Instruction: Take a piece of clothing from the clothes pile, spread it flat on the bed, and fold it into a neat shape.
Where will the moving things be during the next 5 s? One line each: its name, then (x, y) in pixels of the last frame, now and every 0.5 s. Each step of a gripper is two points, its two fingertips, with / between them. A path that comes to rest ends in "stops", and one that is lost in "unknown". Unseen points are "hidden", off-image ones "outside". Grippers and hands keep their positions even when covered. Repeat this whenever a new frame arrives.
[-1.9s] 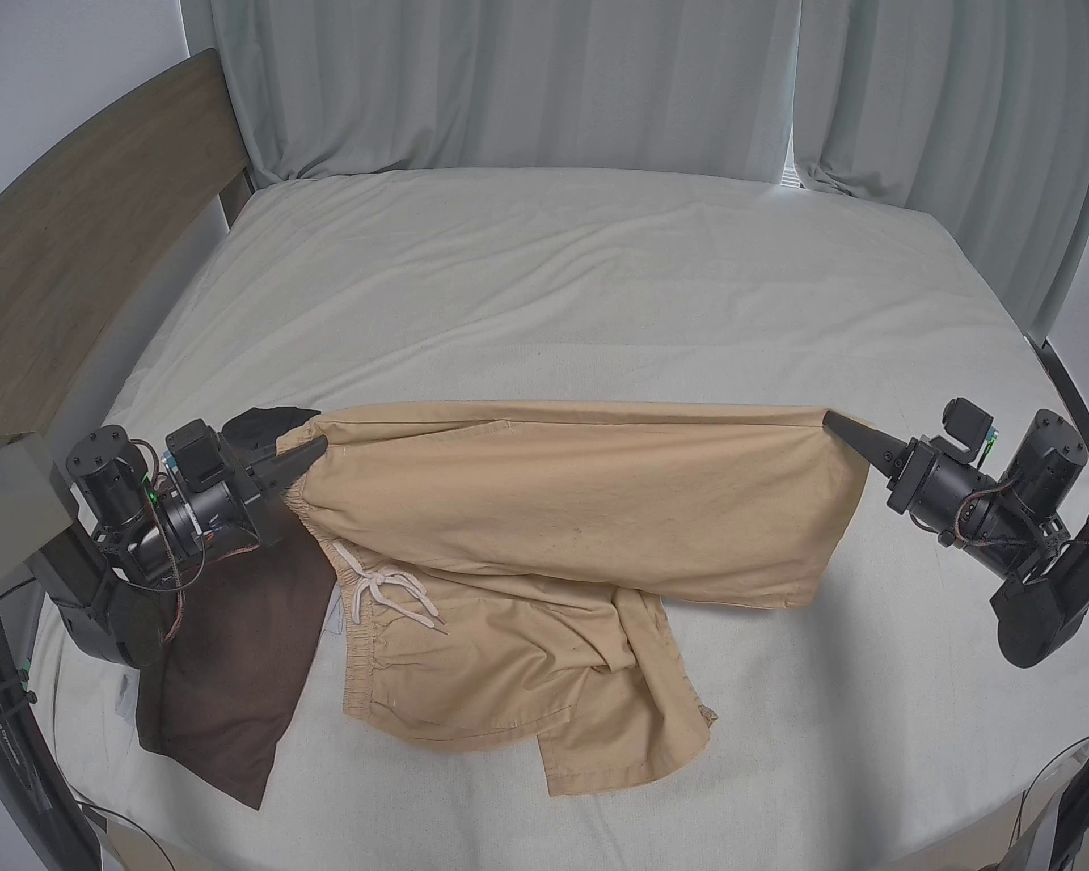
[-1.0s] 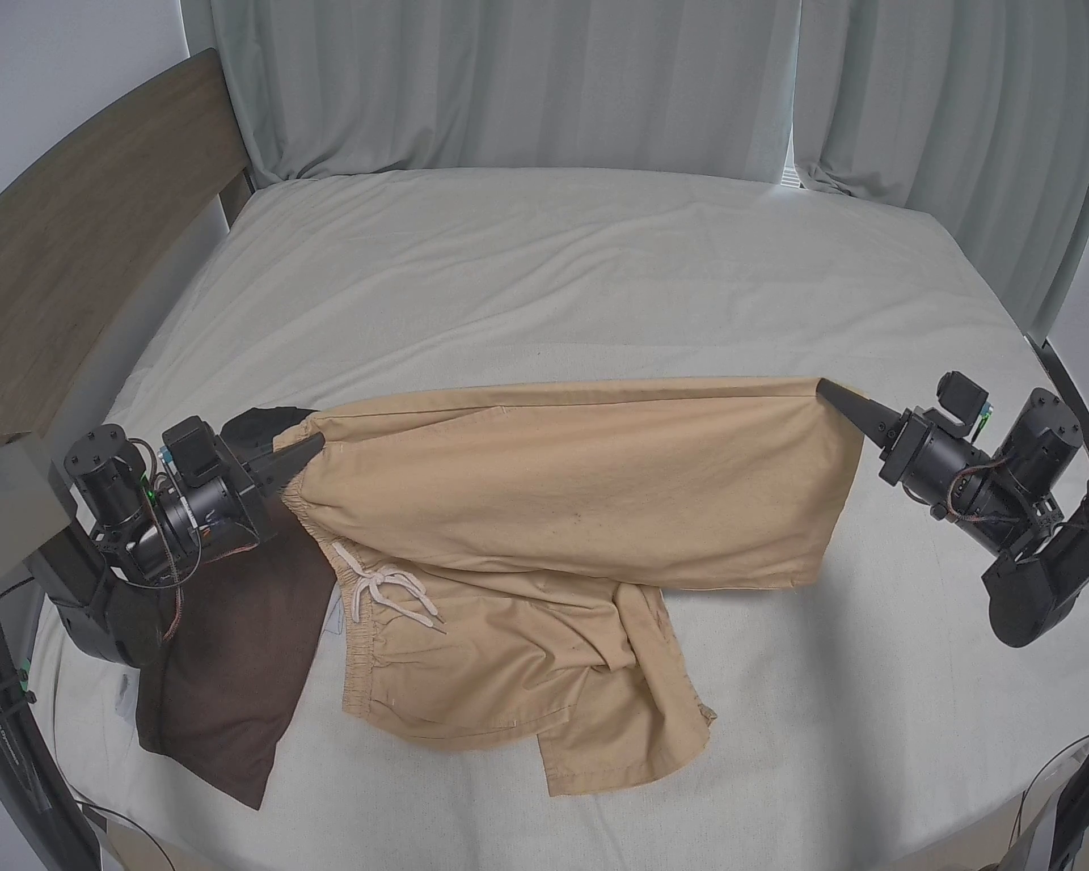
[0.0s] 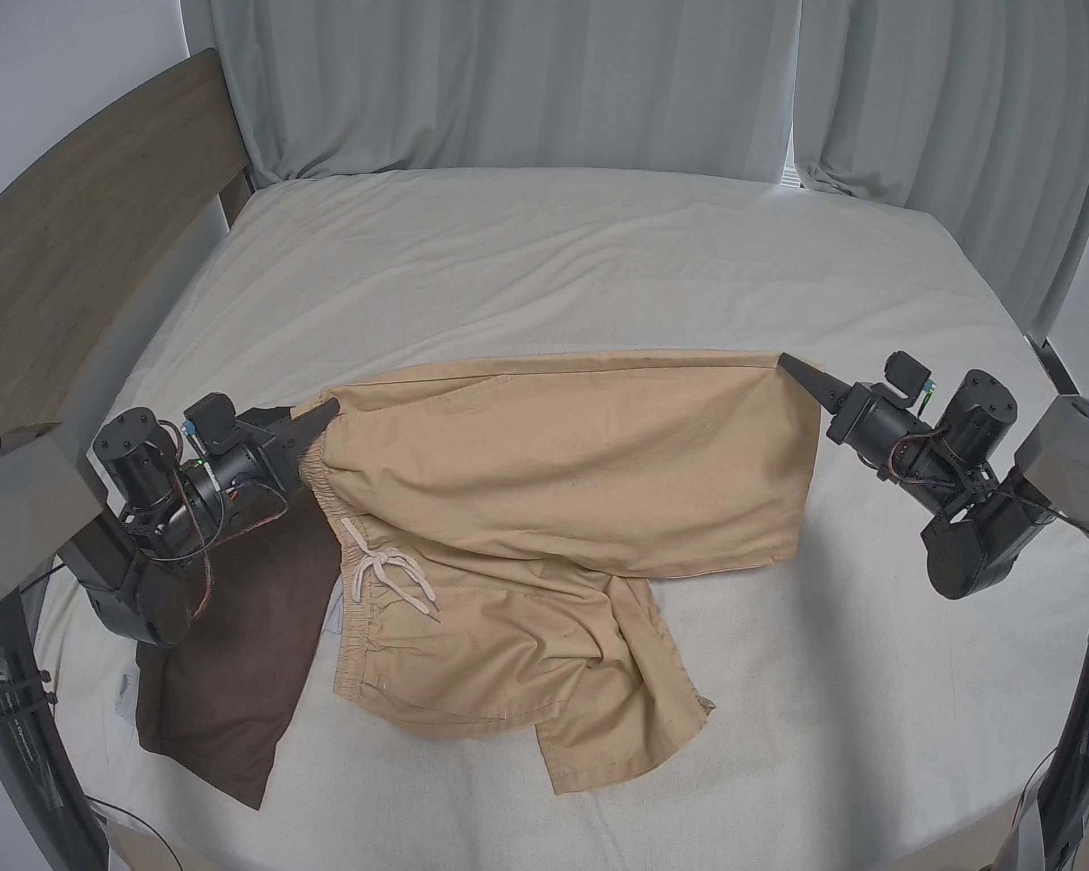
tan drawstring shorts: (553, 543) (551, 543) (549, 543) (548, 547) (547, 554) (544, 566) stops
robot's left gripper: (332, 406)/(335, 407) (359, 406)/(362, 406) (366, 402)/(369, 402) (375, 403)/(378, 403) (375, 421)/(409, 404) (363, 447)/(398, 425) (336, 458)/(373, 436) (303, 471)/(339, 469) (287, 496)/(326, 545) (289, 508)/(332, 573) (298, 535)/(341, 600)
robot's right gripper: (784, 357)/(785, 357) (763, 354)/(765, 354) (750, 357)/(752, 357) (735, 360)/(737, 360) (716, 357)/(747, 357) (714, 393)/(749, 385) (718, 437)/(755, 426) (723, 504)/(760, 474) (726, 542)/(758, 503) (724, 580)/(757, 544) (716, 609)/(749, 579)

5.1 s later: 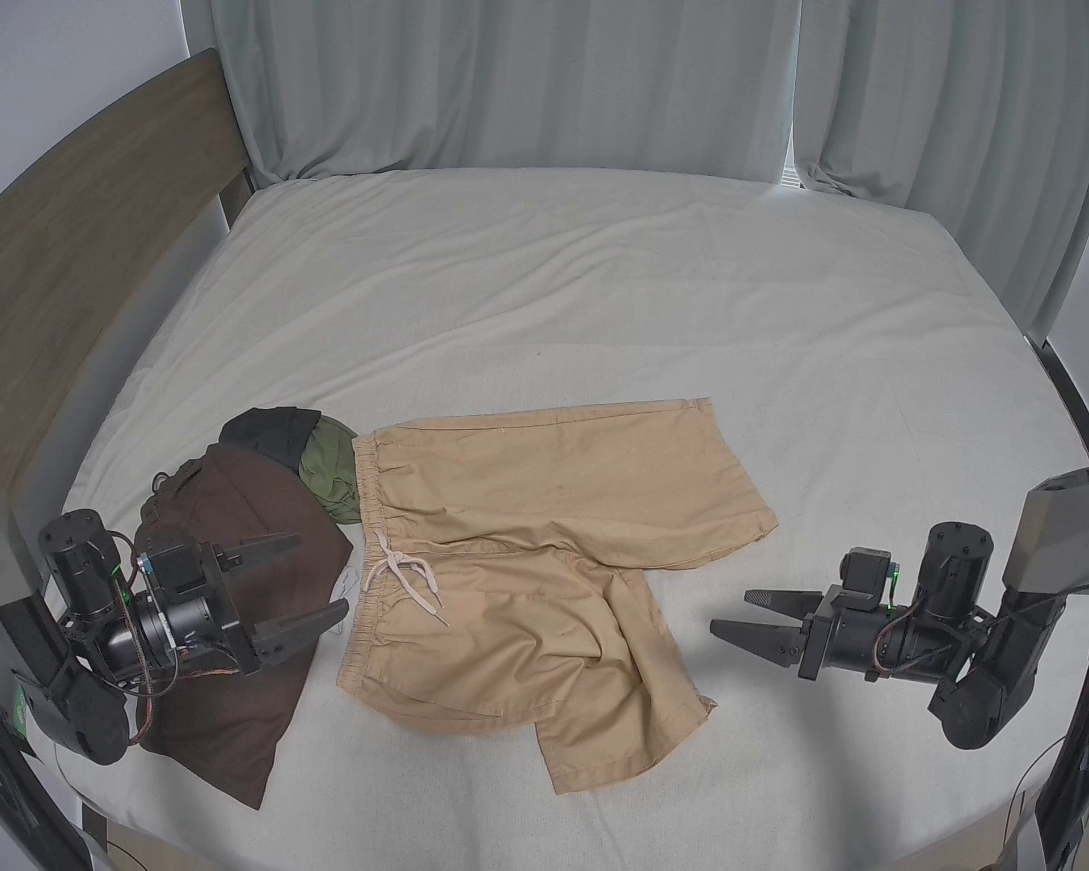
robot's left gripper: (301, 541)/(344, 606) (311, 555)/(354, 622) (317, 563)/(360, 630) (319, 566)/(362, 633) (324, 571)/(366, 638) (328, 577)/(370, 646) (328, 579)/(370, 648) (331, 580)/(373, 650) (332, 581)/(374, 651) (333, 583)/(375, 653) (337, 588)/(378, 658)
robot's right gripper: (713, 622)/(747, 593) (703, 689)/(740, 665) (694, 716)/(731, 696) (673, 729)/(710, 714) (658, 707)/(696, 699) (664, 685)/(703, 682) (691, 675)/(693, 675) (718, 608)/(720, 608) (735, 567)/(737, 568) (735, 531)/(737, 532) (726, 525)/(737, 527)

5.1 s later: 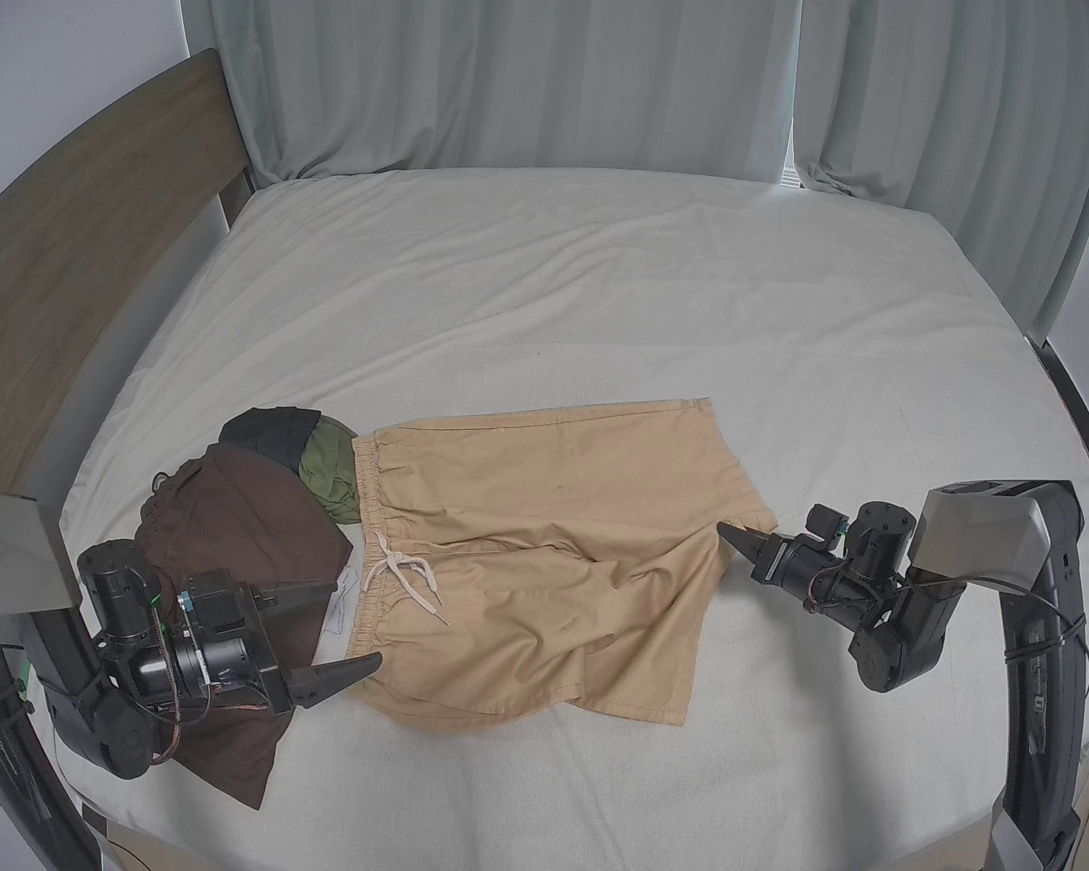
tan drawstring shorts: (548, 556) (548, 556) (548, 556) (548, 556) (548, 556) (549, 556) (552, 559) (558, 565) (564, 570) stops
robot's right gripper: (721, 524)/(742, 527) (715, 552)/(759, 555) (701, 673)/(738, 657) (679, 699)/(717, 680) (652, 718)/(690, 696) (640, 723)/(678, 699) (663, 709)/(666, 707) (732, 697)/(734, 696) (762, 700)/(763, 699) (763, 700)/(768, 697) (749, 718)/(789, 691)

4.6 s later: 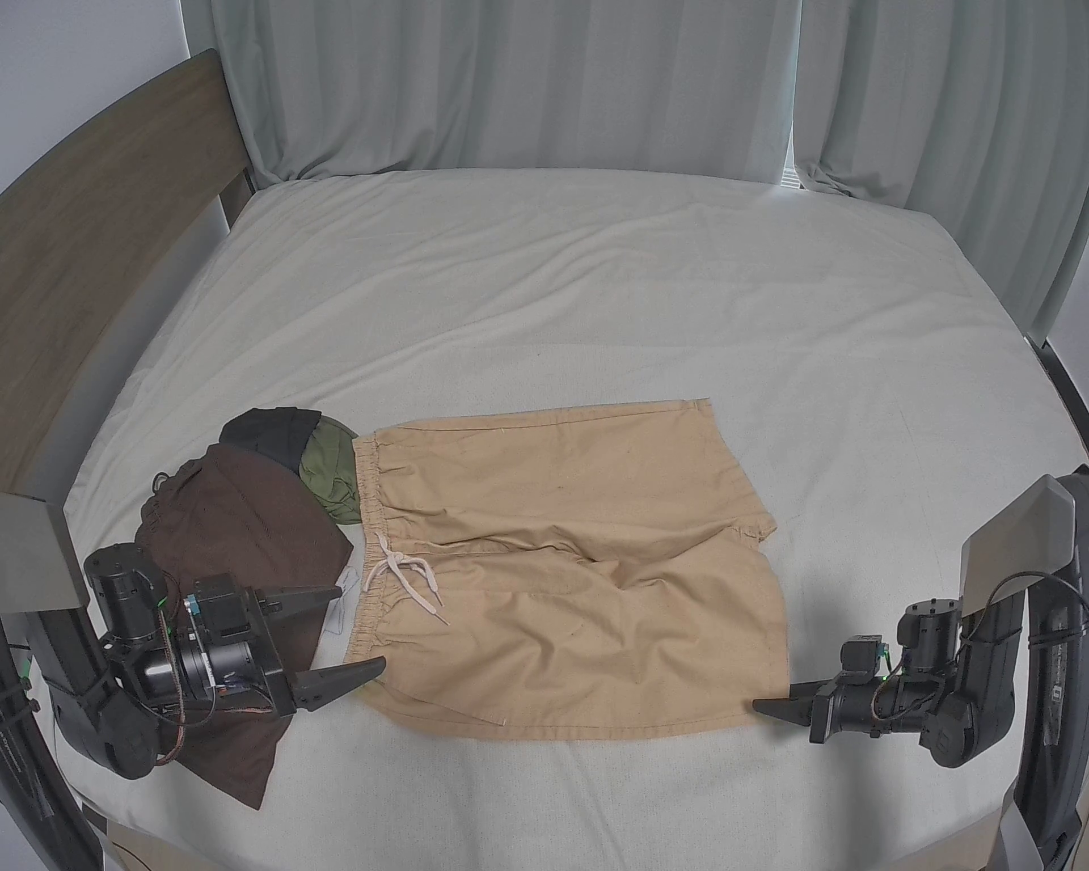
robot's left gripper: (341, 594)/(382, 663) (340, 589)/(381, 657) (331, 581)/(370, 632) (316, 582)/(356, 599) (310, 619)/(350, 630) (316, 646)/(355, 655) (327, 663)/(367, 673) (337, 673)/(375, 676) (346, 677)/(383, 678) (361, 681)/(375, 681) (366, 681)/(369, 681)
robot's right gripper: (756, 702)/(772, 690) (752, 712)/(793, 684) (748, 640)/(785, 602) (736, 623)/(773, 581) (732, 625)/(769, 583) (732, 627)/(769, 585) (730, 632)/(767, 590) (729, 635)/(766, 594) (728, 635)/(766, 594) (729, 635)/(766, 594) (738, 677)/(777, 643)

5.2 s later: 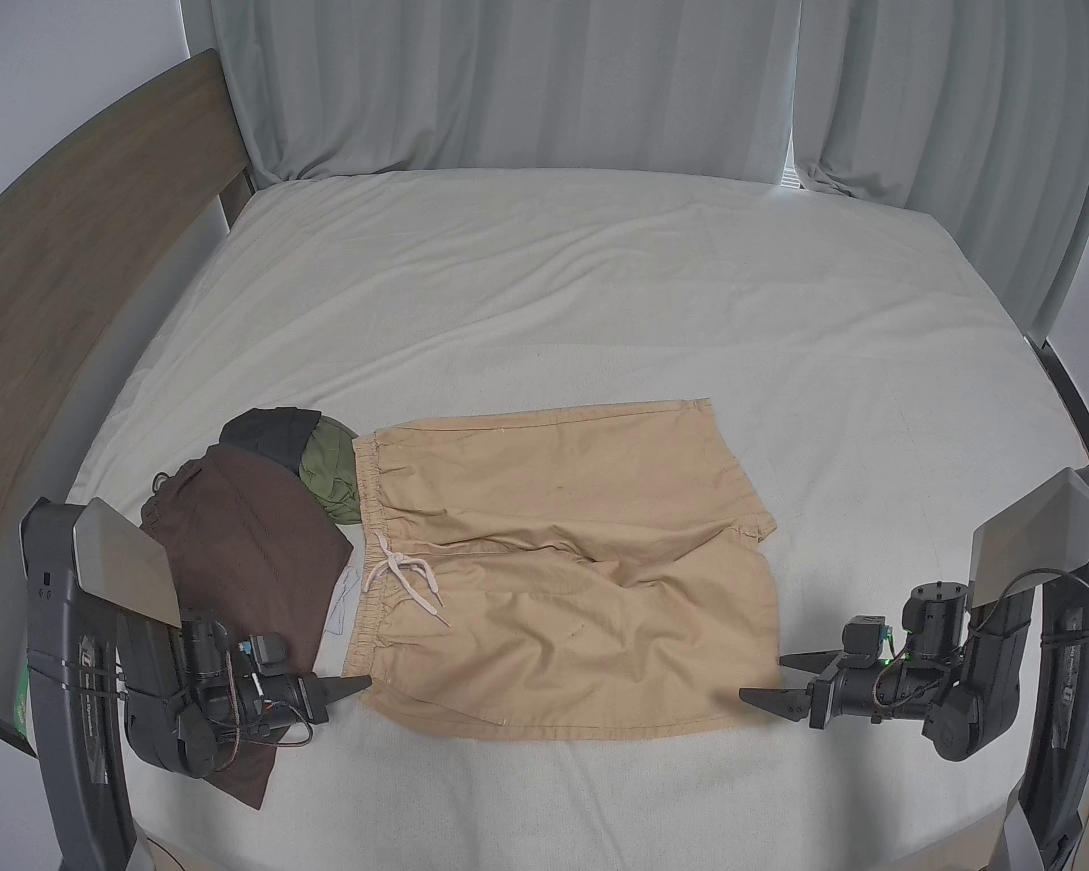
tan drawstring shorts: (563, 572) (563, 573) (563, 573) (563, 573) (565, 581) (566, 595) (565, 603) (563, 614) (563, 618) (562, 619) (559, 610)
robot's left gripper: (367, 683)/(370, 683) (368, 686)/(371, 686) (368, 686)/(371, 686) (368, 686)/(371, 686) (365, 706)/(368, 707) (355, 718)/(358, 719) (352, 730)/(354, 732) (347, 754)/(350, 757) (345, 763)/(347, 767) (348, 767)/(349, 770) (348, 733)/(350, 735)
robot's right gripper: (742, 690)/(782, 658) (752, 719)/(791, 690) (742, 720)/(782, 692) (759, 706)/(761, 705) (769, 726)/(771, 725) (781, 737)/(783, 736) (786, 732)/(788, 730) (794, 738)/(797, 736) (798, 741)/(800, 739) (799, 733)/(801, 731) (795, 692)/(797, 690)

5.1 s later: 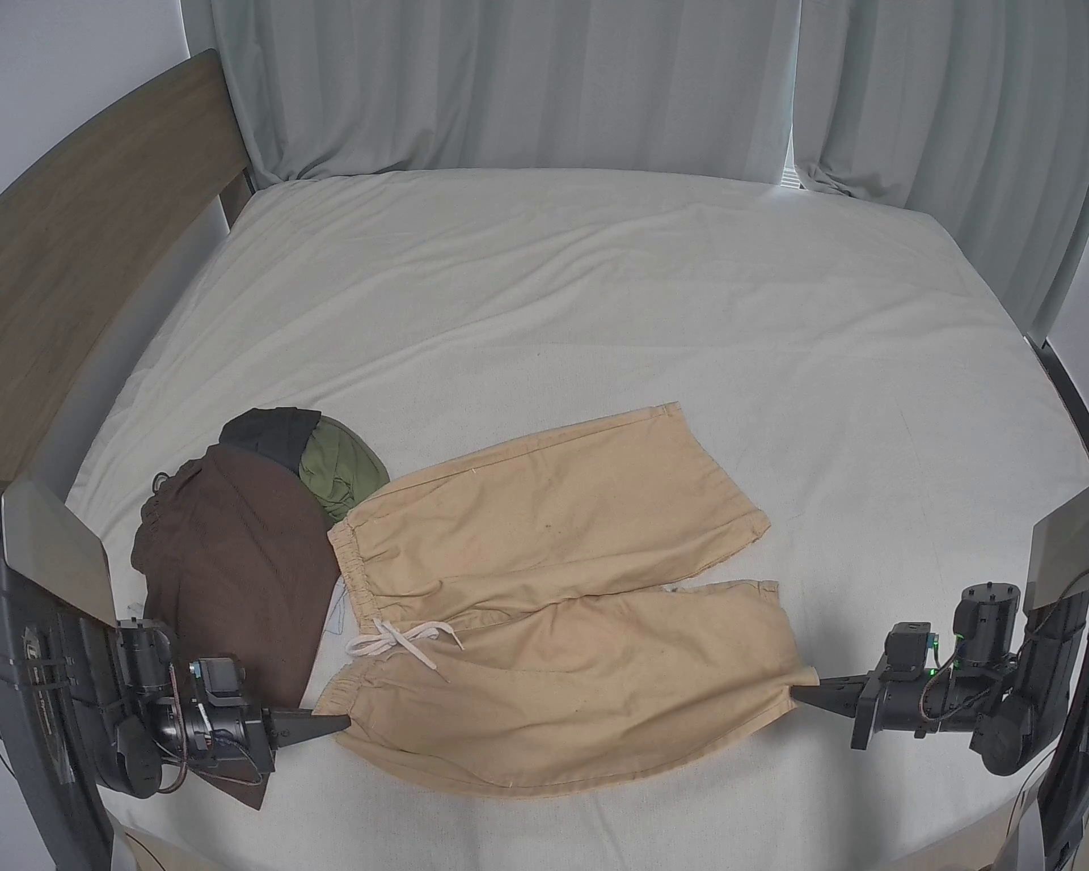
tan drawstring shorts: (558, 607) (554, 601) (551, 590) (548, 576) (550, 558) (558, 542) (563, 534) (562, 528) (560, 523) stops
robot's left gripper: (346, 721)/(348, 723) (341, 686)/(342, 689) (334, 663)/(336, 665) (330, 642)/(332, 644) (324, 629)/(326, 630) (321, 620)/(324, 621) (315, 602)/(318, 602) (318, 589)/(320, 589) (325, 566)/(328, 565) (325, 547)/(327, 545) (324, 545)/(327, 544)
robot's right gripper: (794, 689)/(795, 687) (786, 666)/(788, 663) (794, 650)/(796, 647) (802, 602)/(804, 600) (801, 555)/(803, 552) (791, 496)/(793, 495) (778, 451)/(780, 450) (766, 414)/(767, 413) (749, 398)/(750, 397) (734, 375)/(735, 375) (725, 381)/(727, 382)

